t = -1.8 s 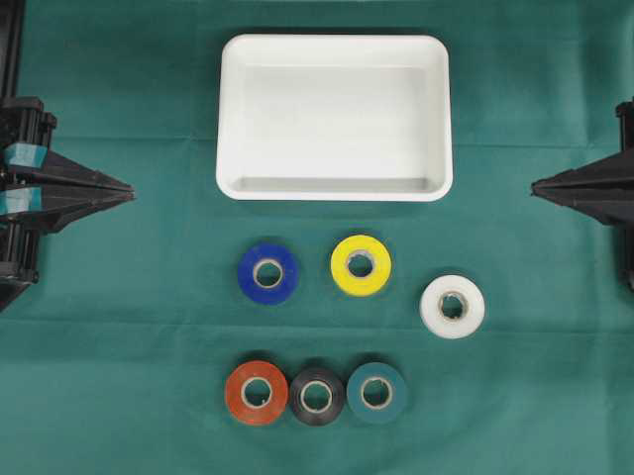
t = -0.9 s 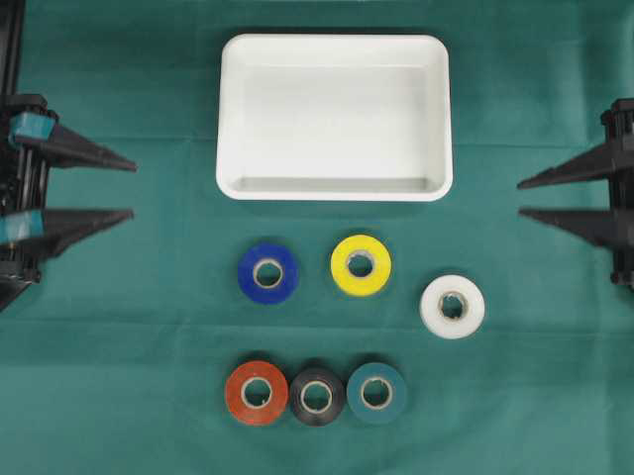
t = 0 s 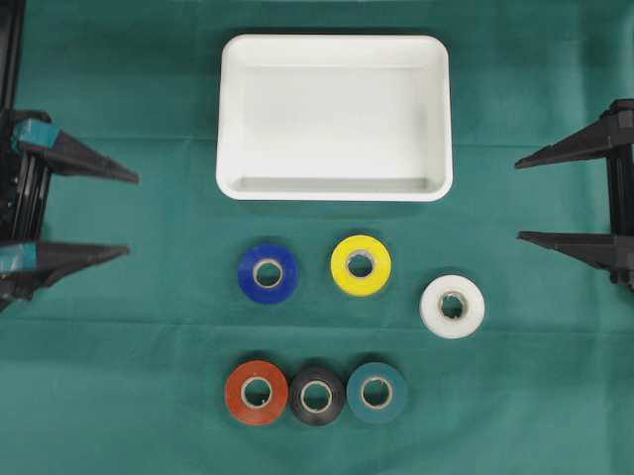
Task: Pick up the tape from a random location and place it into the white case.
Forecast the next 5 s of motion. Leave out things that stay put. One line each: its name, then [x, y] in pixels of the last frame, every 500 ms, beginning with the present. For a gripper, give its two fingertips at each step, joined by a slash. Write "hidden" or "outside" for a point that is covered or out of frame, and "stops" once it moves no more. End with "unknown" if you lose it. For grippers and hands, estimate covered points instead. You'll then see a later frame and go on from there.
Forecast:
robot's left gripper: [140, 170]/[126, 261] [153, 186]/[135, 277] [238, 200]/[224, 290] [261, 208]/[249, 296] [266, 229]/[260, 309] [258, 240]/[252, 318] [258, 239]/[252, 317] [258, 239]/[252, 316] [258, 242]/[253, 318] [262, 255]/[258, 324] [265, 261]/[261, 327]
robot's right gripper: [528, 244]/[519, 157] [528, 243]/[519, 156] [527, 244]/[518, 157] [526, 244]/[517, 157] [525, 245]/[516, 159] [521, 246]/[513, 160] [518, 246]/[510, 160] [516, 247]/[508, 161] [515, 247]/[508, 162] stops

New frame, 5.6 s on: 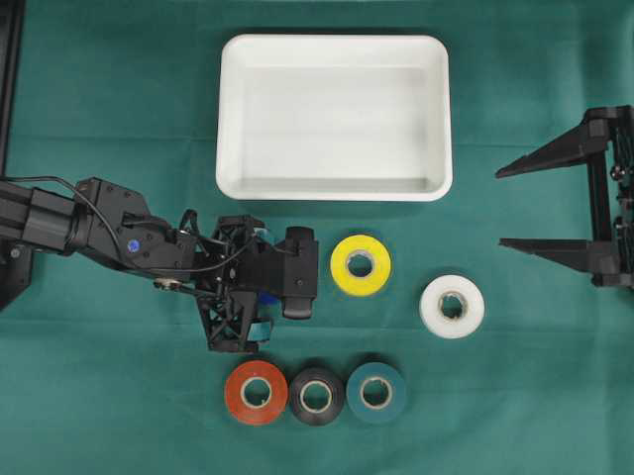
blue tape roll: [267, 274] [267, 274] [267, 274] [259, 267] [250, 259] [240, 249] [236, 244] [235, 244] [226, 200] [212, 128] [198, 55]
robot's left gripper: [270, 268]/[266, 331] [267, 289]/[266, 303] [266, 288]/[266, 303] [260, 289]/[259, 304] [248, 276]/[247, 293] [239, 260]/[237, 279] [238, 259]/[236, 278] [237, 258]/[236, 278] [238, 242]/[237, 261] [232, 148]/[235, 165] [209, 71]/[216, 87]

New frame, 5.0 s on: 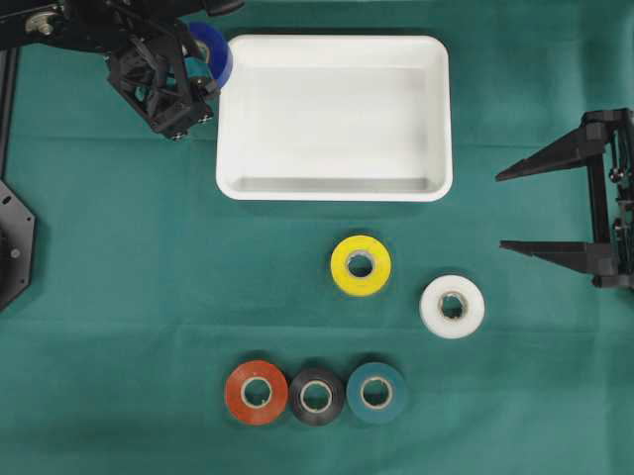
blue tape roll: [198, 55] [252, 58] [322, 61] [346, 64] [344, 65] [343, 70] [340, 80] [336, 95] [332, 110] stops
robot's left gripper: [209, 71]/[216, 87] [262, 72]/[268, 88] [346, 75]/[351, 91] [357, 74]/[361, 90] [356, 75]/[361, 91] [354, 76]/[359, 92] [353, 86]/[357, 102] [345, 106]/[349, 121] [341, 118]/[345, 131] [341, 115]/[346, 128] [336, 98]/[353, 150]

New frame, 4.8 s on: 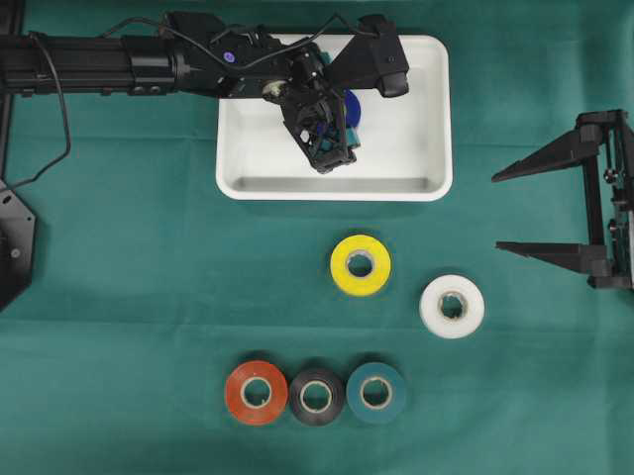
robot's left gripper: [338, 102]/[352, 146] [335, 93]/[351, 145] [329, 62]/[347, 121] [342, 150]/[348, 213] [307, 154]/[310, 221] [219, 134]/[221, 209] [129, 135]/[129, 212] [131, 161]/[130, 232] stops
robot's right gripper: [503, 253]/[495, 171] [503, 253]/[495, 171] [503, 253]/[495, 171] [503, 251]/[496, 168] [503, 250]/[496, 167] [509, 248]/[502, 164] [511, 243]/[506, 159] [510, 241]/[505, 157] [510, 242]/[505, 159] [519, 280]/[505, 197] [513, 281]/[499, 199]

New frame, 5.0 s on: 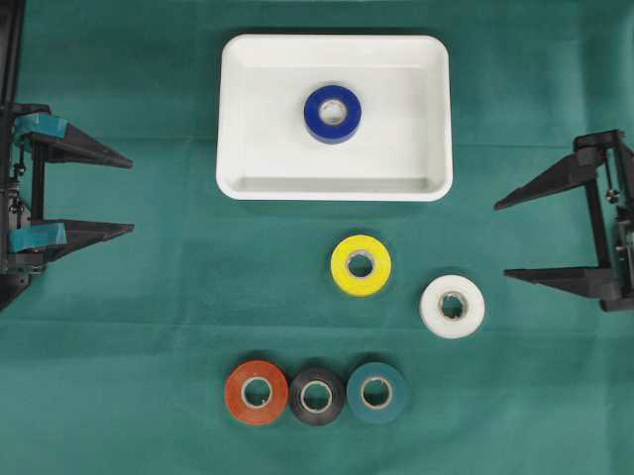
robot's right gripper: [512, 281]/[498, 199] [484, 285]/[470, 203] [476, 292]/[466, 219] [490, 302]/[481, 232] [489, 304]/[481, 235] [484, 306]/[476, 237] [461, 317]/[456, 252] [443, 324]/[439, 262] [440, 325]/[436, 263] [443, 305]/[442, 281] [442, 305]/[440, 281]

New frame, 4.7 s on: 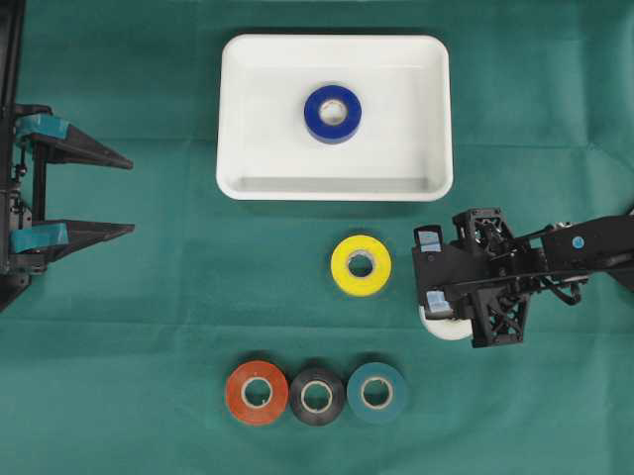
white tape roll: [450, 308] [447, 308] [445, 300] [448, 293] [449, 291] [450, 291] [447, 272] [444, 248] [441, 224] [457, 156] [474, 88]
robot's right gripper: [443, 305]/[442, 281] [440, 303]/[438, 279] [443, 291]/[441, 265] [448, 281]/[446, 252] [448, 280]/[446, 252] [448, 280]/[446, 252] [448, 280]/[447, 252] [447, 276]/[446, 247] [439, 213]/[442, 186] [452, 119]/[462, 94] [475, 62]/[490, 39]

